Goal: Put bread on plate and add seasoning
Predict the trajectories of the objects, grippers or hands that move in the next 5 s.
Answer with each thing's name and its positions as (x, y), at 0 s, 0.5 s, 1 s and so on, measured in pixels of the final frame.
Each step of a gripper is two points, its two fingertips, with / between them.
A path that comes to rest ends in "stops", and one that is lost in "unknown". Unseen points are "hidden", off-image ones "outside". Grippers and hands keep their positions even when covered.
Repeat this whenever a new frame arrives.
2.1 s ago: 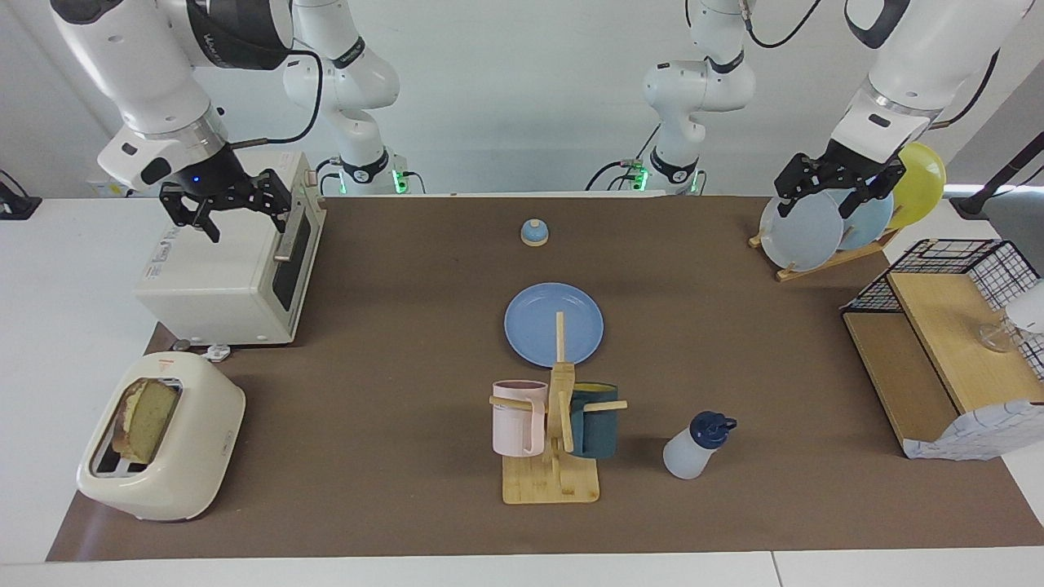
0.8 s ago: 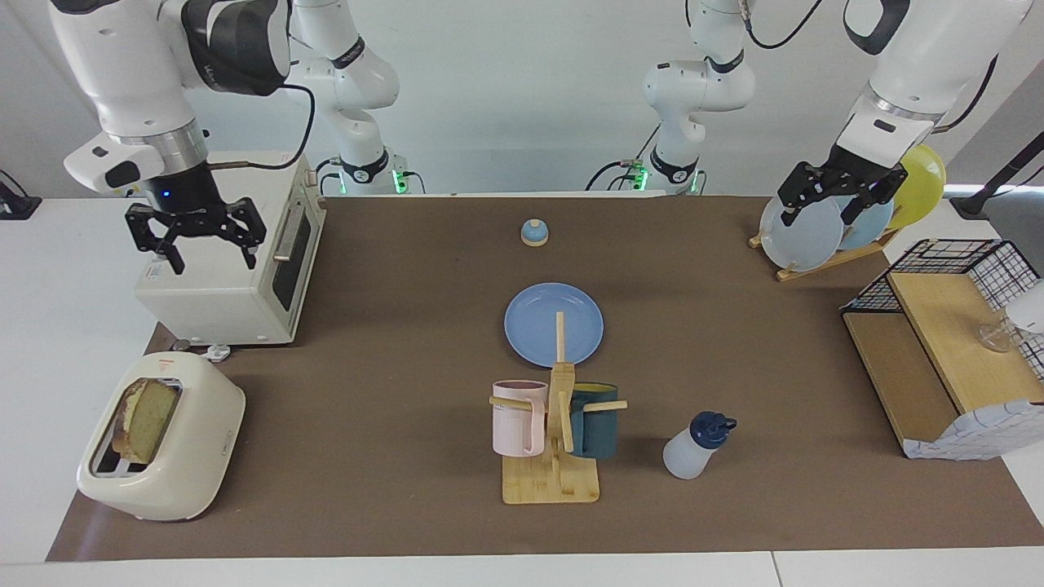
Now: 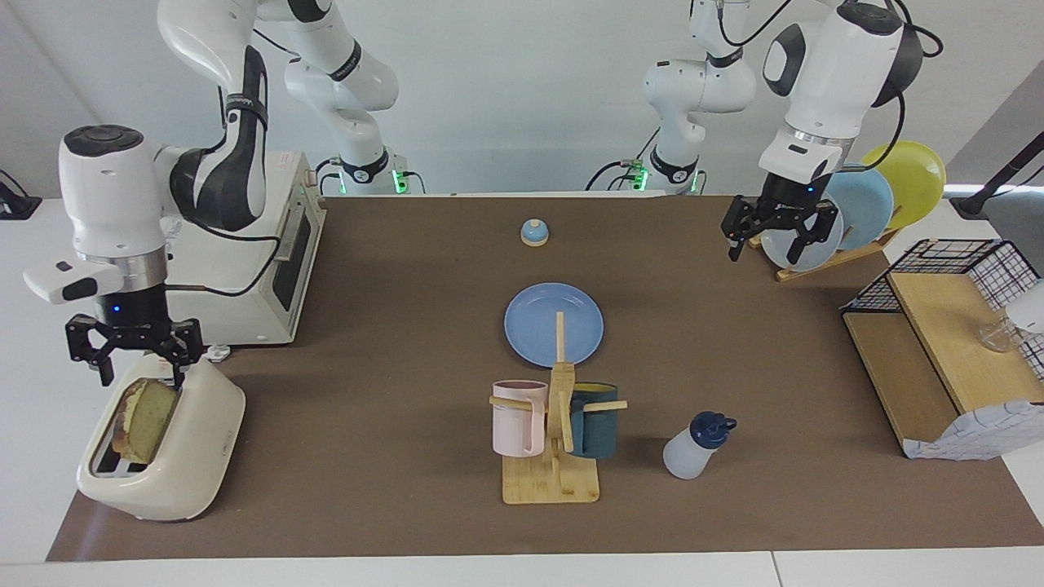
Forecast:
bread slice: (145, 424) (142, 422) (139, 419) (233, 349) (379, 305) (489, 291) (554, 291) (563, 308) (566, 308) (553, 309) (541, 311)
robot's left gripper: (739, 258)/(794, 260) (700, 293)/(751, 297) (663, 343)/(711, 348) (651, 365)/(698, 371) (657, 390)/(705, 392) (654, 404)/(702, 403) (656, 419)/(705, 417) (661, 431)/(710, 428) (668, 440)/(718, 436) (677, 447)/(727, 442) (675, 450)/(724, 446)
robot's right gripper: (109, 384)/(177, 385) (116, 398)/(149, 398) (118, 393)/(126, 392) (221, 319)/(227, 319) (371, 280)/(376, 278) (483, 266)/(487, 265) (551, 268)/(555, 267) (556, 284)/(559, 283) (559, 285)/(562, 283) (544, 286)/(547, 285) (525, 297)/(528, 296)

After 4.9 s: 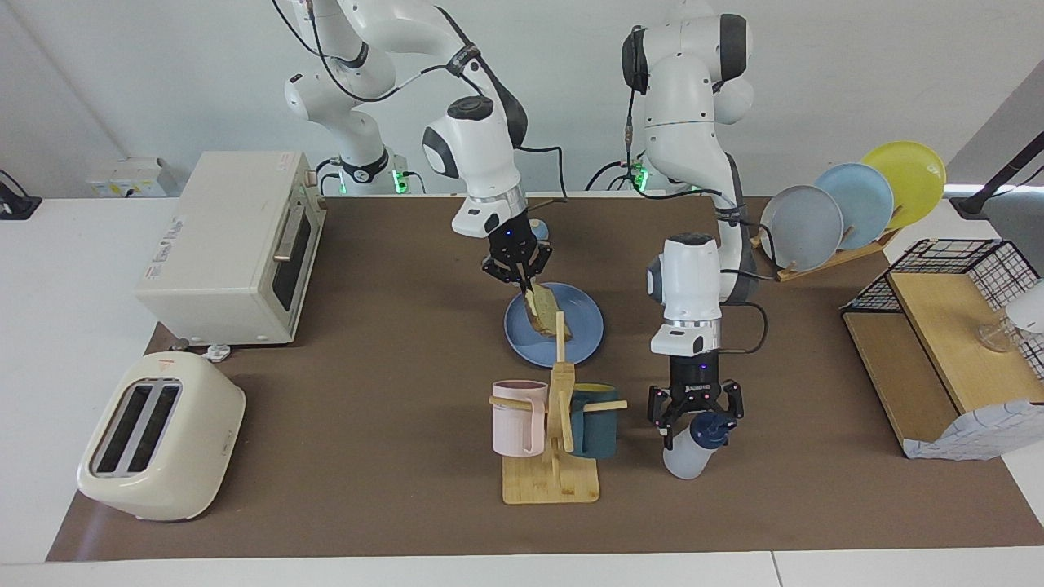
seasoning bottle with blue cap: (695, 447) (695, 448) (701, 450) (719, 421) (710, 360) (707, 290) (685, 255) (671, 235) (668, 229) stops
robot's left gripper: (674, 449)/(725, 445) (686, 457)/(713, 454) (694, 458)/(715, 456) (711, 431)/(733, 430) (700, 368)/(724, 374) (707, 284)/(727, 297) (673, 252)/(685, 268) (663, 229)/(672, 246) (660, 225)/(668, 242) stops
robot's right gripper: (529, 295)/(532, 294) (514, 299)/(533, 294) (504, 296)/(549, 283) (501, 295)/(547, 283) (521, 270)/(569, 258) (527, 241)/(576, 233) (554, 216)/(596, 209) (605, 201)/(640, 193) (615, 205)/(640, 199) stops

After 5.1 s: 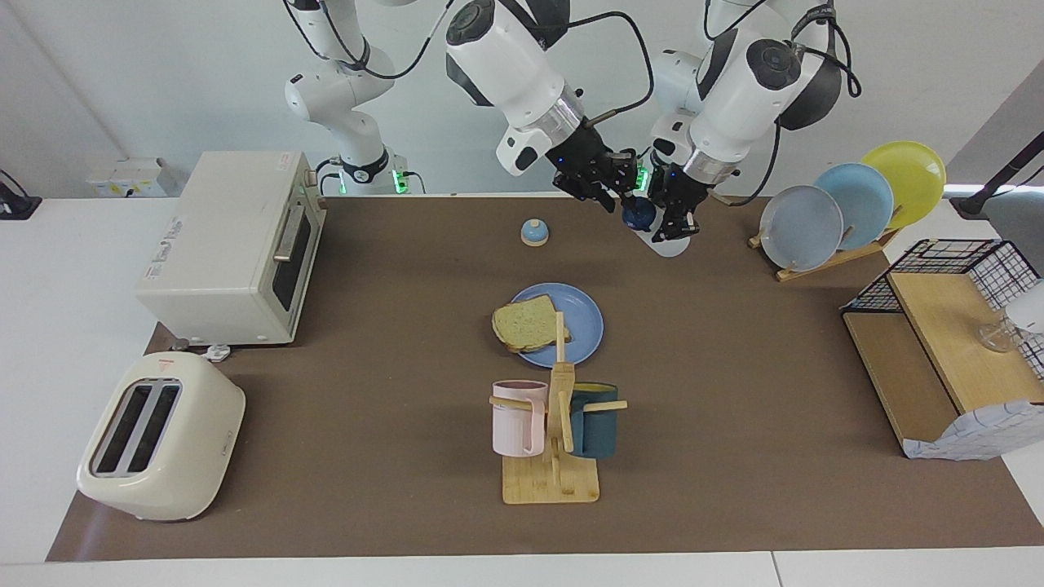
seasoning bottle with blue cap: (659, 228) (658, 228) (657, 228) (657, 228) (657, 229) (656, 230) (656, 230) (656, 229) (656, 228) (650, 229) (633, 234)
robot's left gripper: (652, 223)/(660, 240) (650, 224)/(658, 241) (650, 224)/(657, 241) (650, 223)/(657, 241) (650, 224)/(657, 241) (648, 225)/(656, 242) (649, 225)/(658, 242) (650, 225)/(658, 242) (647, 224)/(655, 241) (646, 225)/(654, 242) (629, 230)/(637, 244)
robot's right gripper: (615, 209)/(634, 205) (618, 206)/(635, 203) (620, 205)/(636, 201) (622, 205)/(635, 202) (625, 205)/(631, 204) (622, 208)/(628, 207) (625, 208)/(631, 207) (625, 210)/(630, 210) (615, 221)/(628, 219) (535, 261)/(582, 254) (346, 281)/(399, 279)

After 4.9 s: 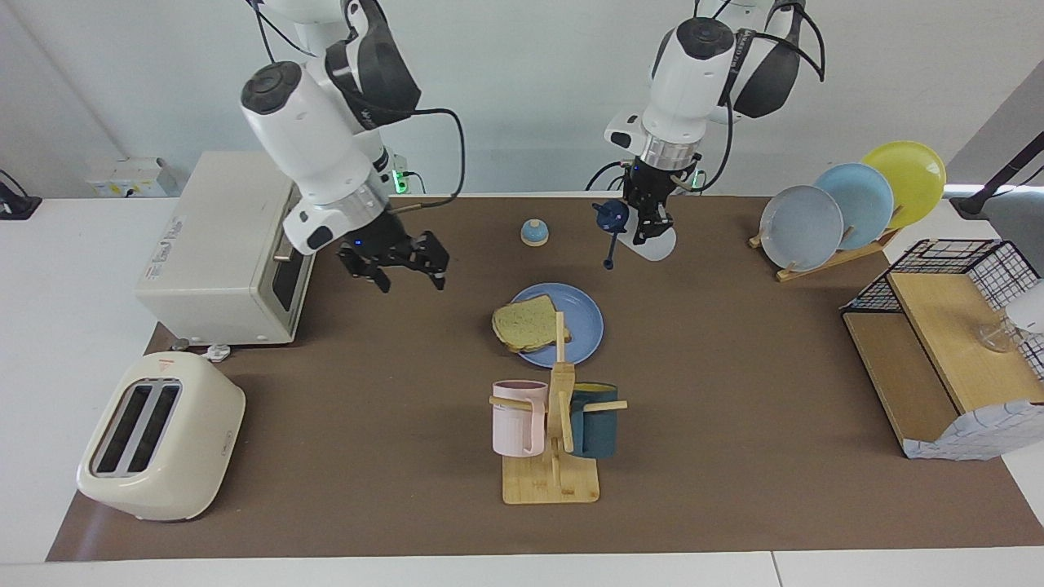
seasoning bottle with blue cap: (639, 232) (609, 241) (597, 248) (598, 255) (599, 268) (613, 280) (620, 283) (599, 271) (614, 278) (638, 296) (592, 277)
robot's left gripper: (633, 228)/(641, 243) (607, 240)/(613, 253) (599, 248)/(602, 260) (601, 259)/(599, 269) (606, 267)/(601, 278) (619, 284)/(612, 294) (635, 289)/(628, 299) (599, 270)/(591, 279) (625, 283)/(618, 294) (645, 299)/(640, 311) (592, 276)/(584, 286)
robot's right gripper: (389, 289)/(440, 287) (258, 227)/(319, 226) (234, 232)/(294, 232) (229, 227)/(289, 223) (223, 226)/(283, 223) stops

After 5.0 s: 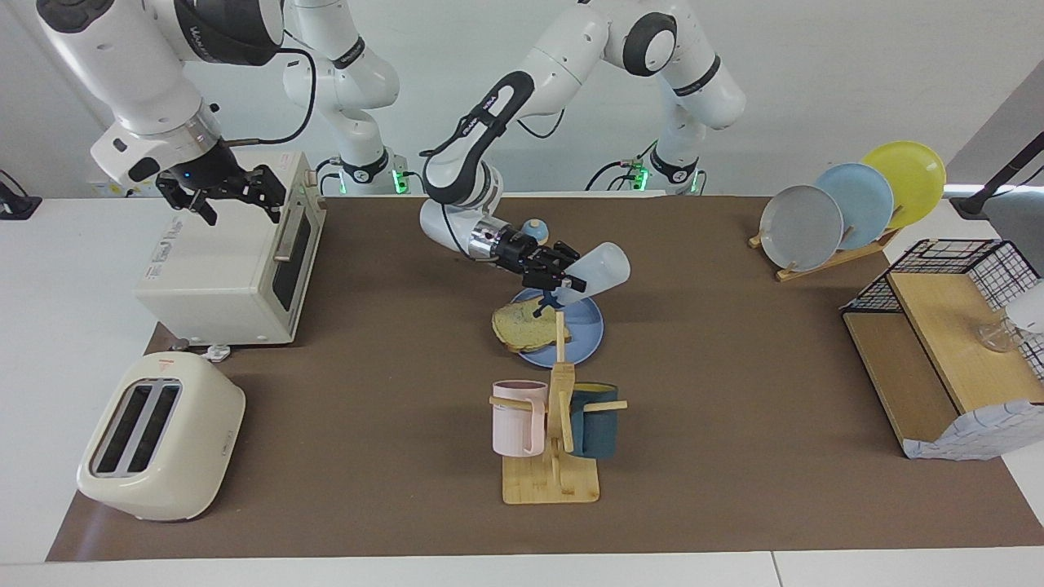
seasoning bottle with blue cap: (589, 276) (624, 299) (677, 319) (712, 343) (729, 369) (728, 396) (719, 404) (706, 406) (705, 423) (711, 433) (720, 440)
robot's left gripper: (596, 278)/(588, 288) (612, 287)/(606, 298) (678, 327)/(679, 338) (708, 343)/(718, 352) (732, 366)/(753, 374) (722, 406)/(747, 410) (716, 410)/(739, 411) (701, 411)/(723, 413) (701, 429)/(723, 431) (706, 443)/(729, 445) (717, 445)/(740, 447)

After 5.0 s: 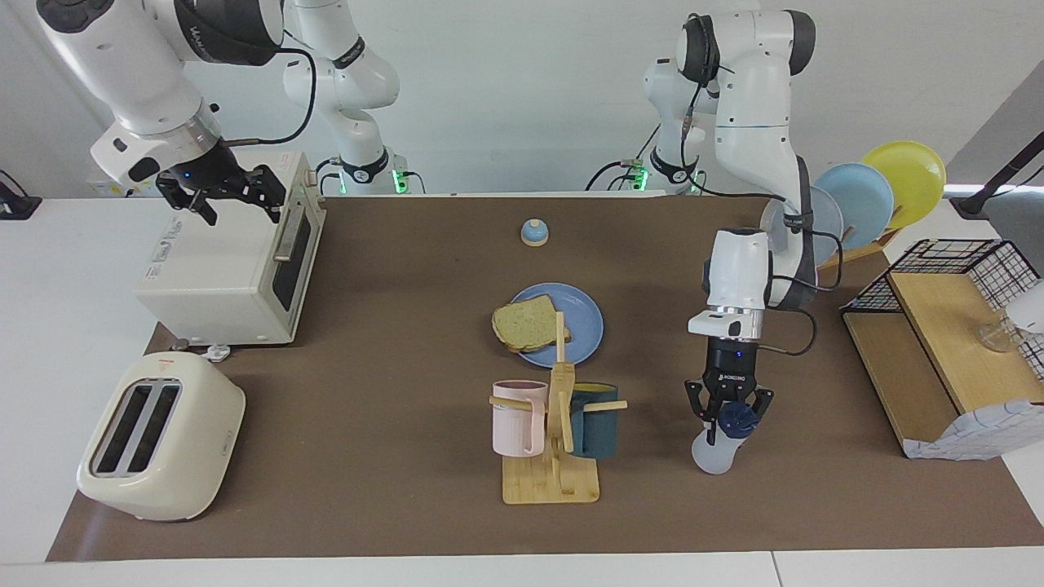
robot's left gripper: (718, 445)/(740, 447) (708, 441)/(749, 445) (701, 435)/(754, 440) (701, 417)/(752, 422) (702, 370)/(752, 375) (661, 335)/(709, 341) (660, 300)/(711, 301) (696, 263)/(751, 257) (755, 239)/(814, 231) (803, 222)/(862, 214) (779, 214)/(833, 211)

